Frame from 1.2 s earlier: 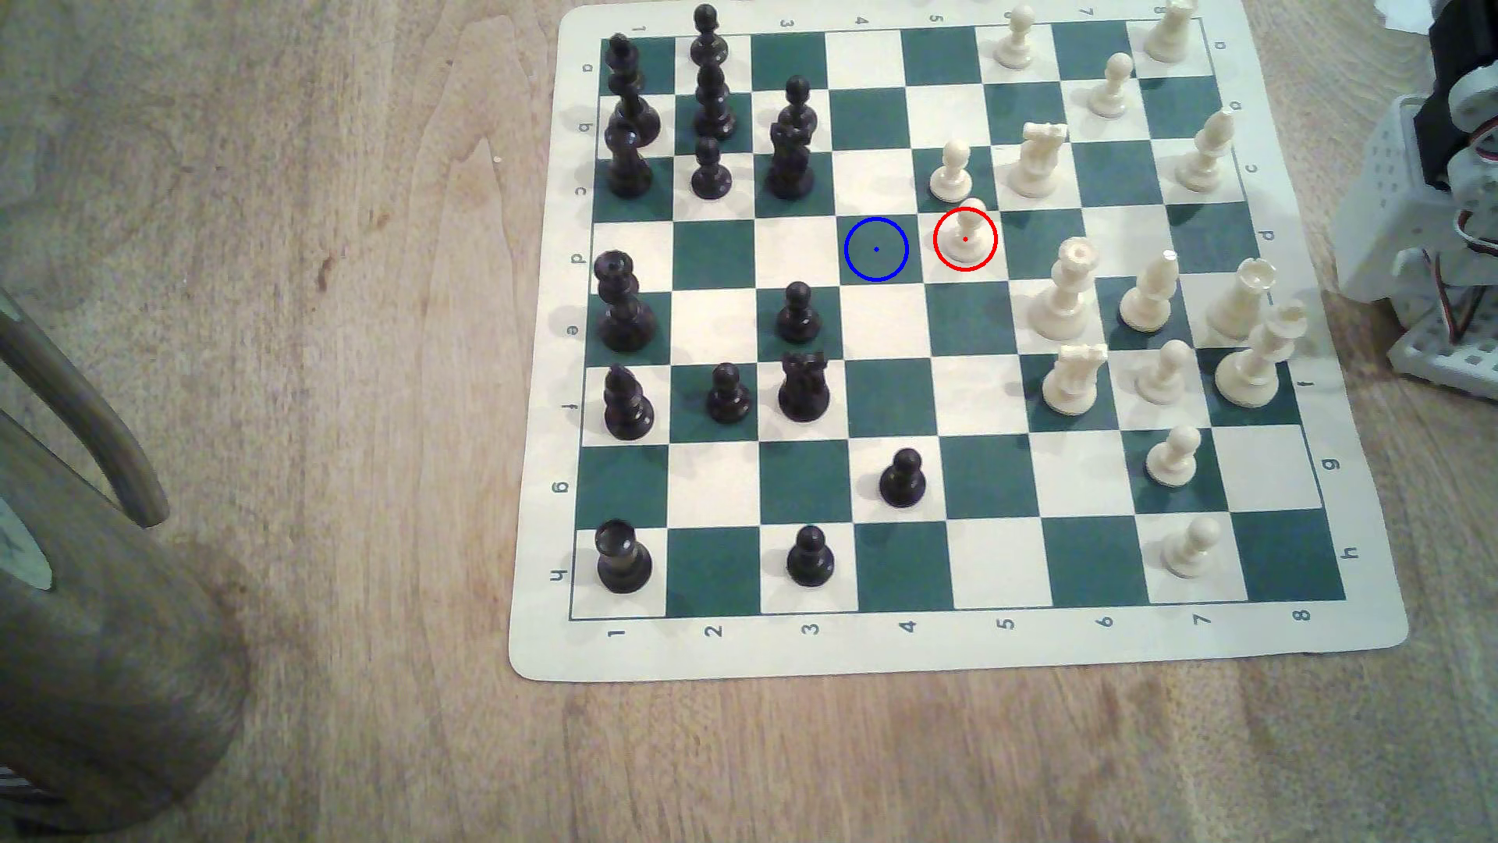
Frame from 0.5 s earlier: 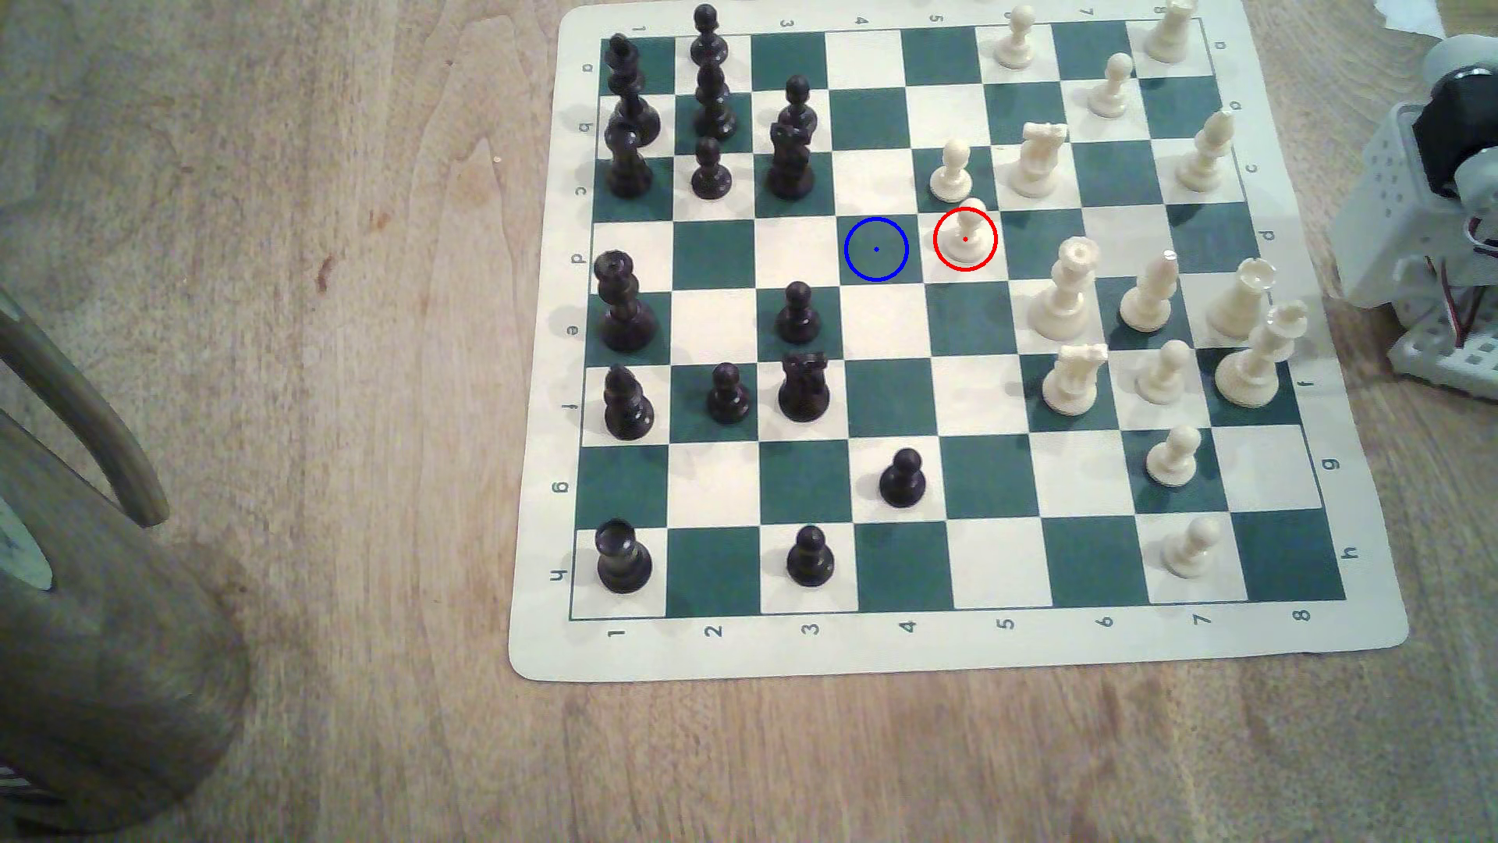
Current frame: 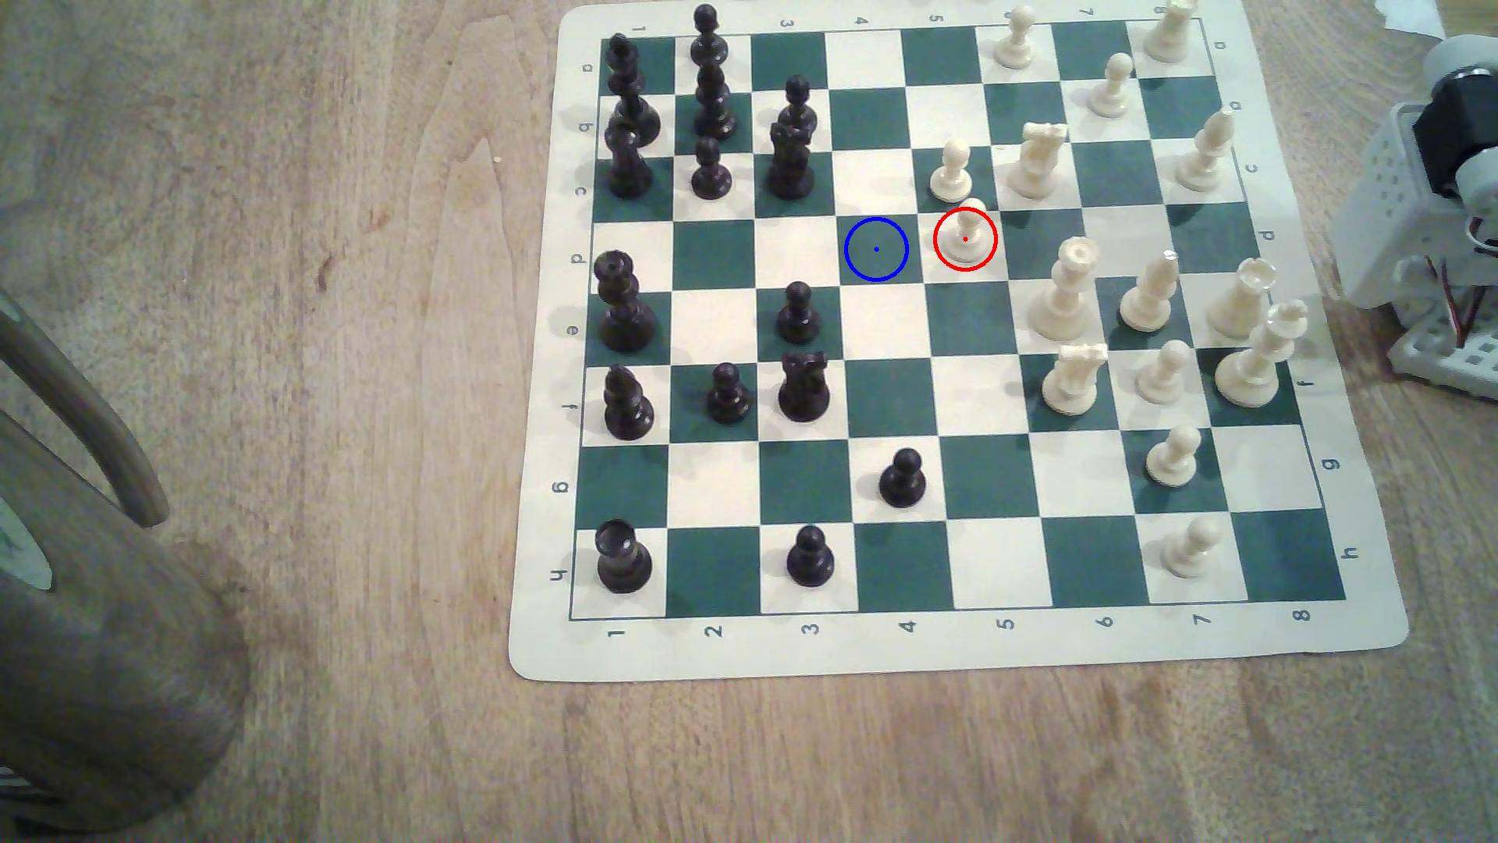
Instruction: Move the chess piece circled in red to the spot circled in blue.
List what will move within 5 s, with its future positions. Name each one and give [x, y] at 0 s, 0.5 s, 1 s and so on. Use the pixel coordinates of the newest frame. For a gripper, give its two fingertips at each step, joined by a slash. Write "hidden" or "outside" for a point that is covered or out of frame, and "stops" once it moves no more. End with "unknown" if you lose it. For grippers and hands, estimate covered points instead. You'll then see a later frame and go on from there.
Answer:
gripper: outside outside outside [991, 112]/[986, 140] [1017, 194]/[1012, 226] [1000, 230]/[995, 264] [977, 220]/[971, 255] [956, 210]/[949, 246] [955, 219]/[948, 255] [949, 217]/[943, 248] [957, 229]/[953, 251]

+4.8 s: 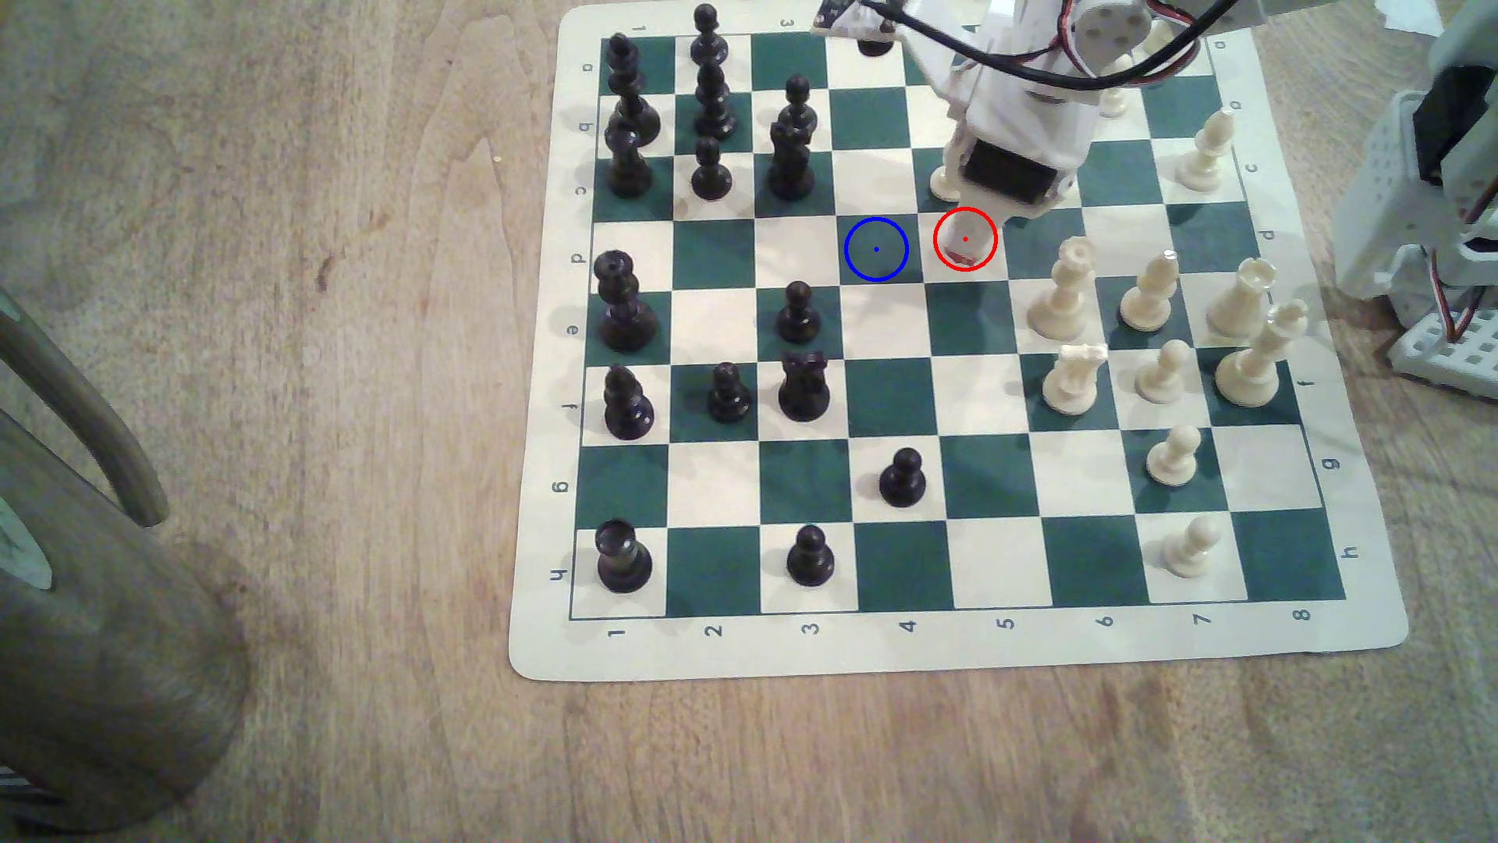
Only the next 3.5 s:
white pawn: [969, 232] [969, 232] [974, 222] [966, 201] [895, 200] [877, 230] stops
gripper: [952, 223]/[947, 249] [949, 227]/[944, 251] [956, 228]/[954, 238] [948, 179]/[945, 191] [873, 206]/[872, 217] [866, 218]/[864, 229] [864, 219]/[862, 230] [861, 220]/[855, 250]

